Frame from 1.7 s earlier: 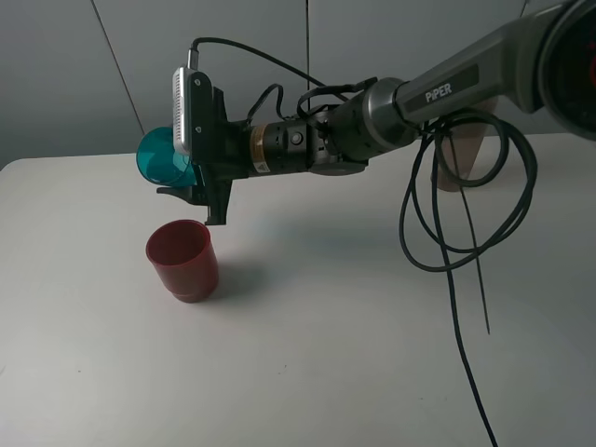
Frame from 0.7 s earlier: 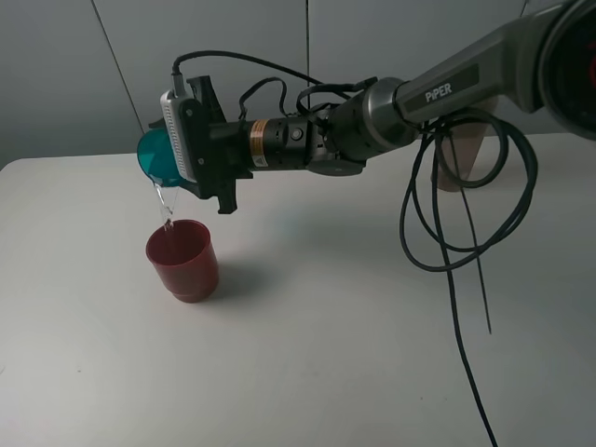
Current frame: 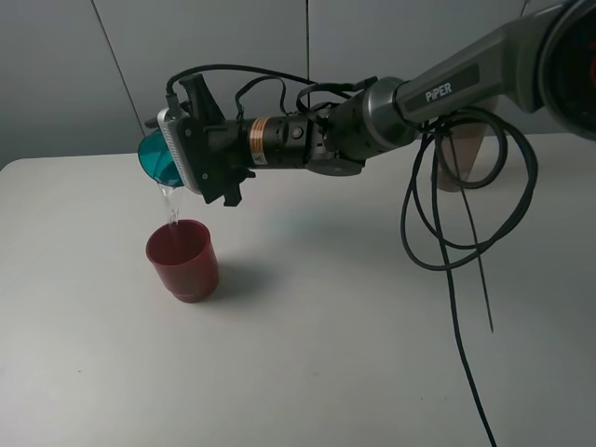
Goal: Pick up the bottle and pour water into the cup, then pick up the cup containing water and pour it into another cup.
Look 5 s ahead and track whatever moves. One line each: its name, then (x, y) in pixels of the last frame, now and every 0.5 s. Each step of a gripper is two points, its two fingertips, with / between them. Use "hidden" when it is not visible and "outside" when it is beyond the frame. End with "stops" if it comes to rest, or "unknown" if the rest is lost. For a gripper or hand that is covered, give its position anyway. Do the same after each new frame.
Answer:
teal translucent cup: (166, 153) (163, 149) (159, 144) (151, 135) (150, 135) (178, 131) (235, 115) (261, 131) (273, 157) (277, 172) (278, 172)
black robot gripper: (163, 177)/(145, 123) (162, 171)/(138, 120) (160, 163)/(130, 116) (153, 150)/(118, 112) (152, 149)/(115, 115) (169, 145)/(158, 109) (208, 120)/(235, 104) (232, 139)/(265, 123) (246, 164)/(278, 148) (249, 178)/(284, 161) (249, 184)/(292, 160)

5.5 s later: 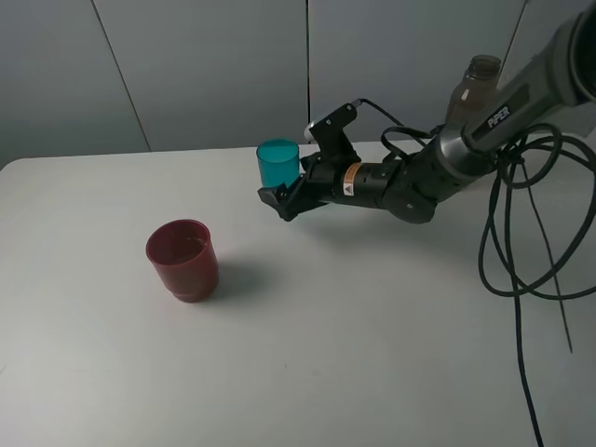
black robot gripper: (259, 193)/(302, 162) (304, 159)/(348, 137) (461, 63)/(503, 39) outside outside outside outside outside outside outside outside

